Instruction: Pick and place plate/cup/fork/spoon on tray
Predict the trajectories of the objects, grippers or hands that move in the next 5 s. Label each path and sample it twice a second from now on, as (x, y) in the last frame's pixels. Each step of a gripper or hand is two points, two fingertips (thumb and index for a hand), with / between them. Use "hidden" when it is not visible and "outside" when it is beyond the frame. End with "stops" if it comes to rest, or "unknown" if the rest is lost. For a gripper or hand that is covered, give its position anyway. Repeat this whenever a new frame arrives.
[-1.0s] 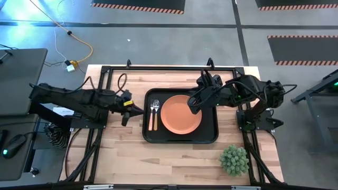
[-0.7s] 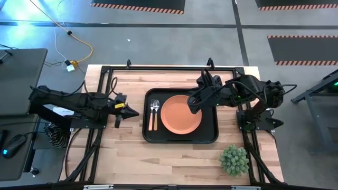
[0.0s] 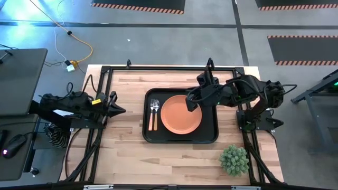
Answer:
robot's left gripper: (126, 111)/(126, 111) (131, 115)/(131, 115) stops
robot's right gripper: (186, 92)/(188, 90) (185, 91)/(187, 90) (190, 87)/(192, 85) (219, 73)/(221, 70) (226, 83)/(227, 81) (222, 104)/(221, 102) (223, 112)/(222, 110) (217, 110)/(217, 108) (215, 104)/(215, 101) (213, 108)/(213, 106) (213, 108)/(212, 106)

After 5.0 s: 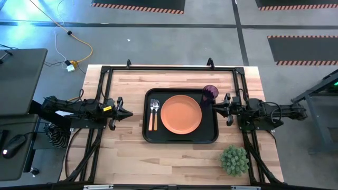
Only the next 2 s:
human hand: outside outside outside (1, 153)/(10, 151) (1, 148)/(9, 143)

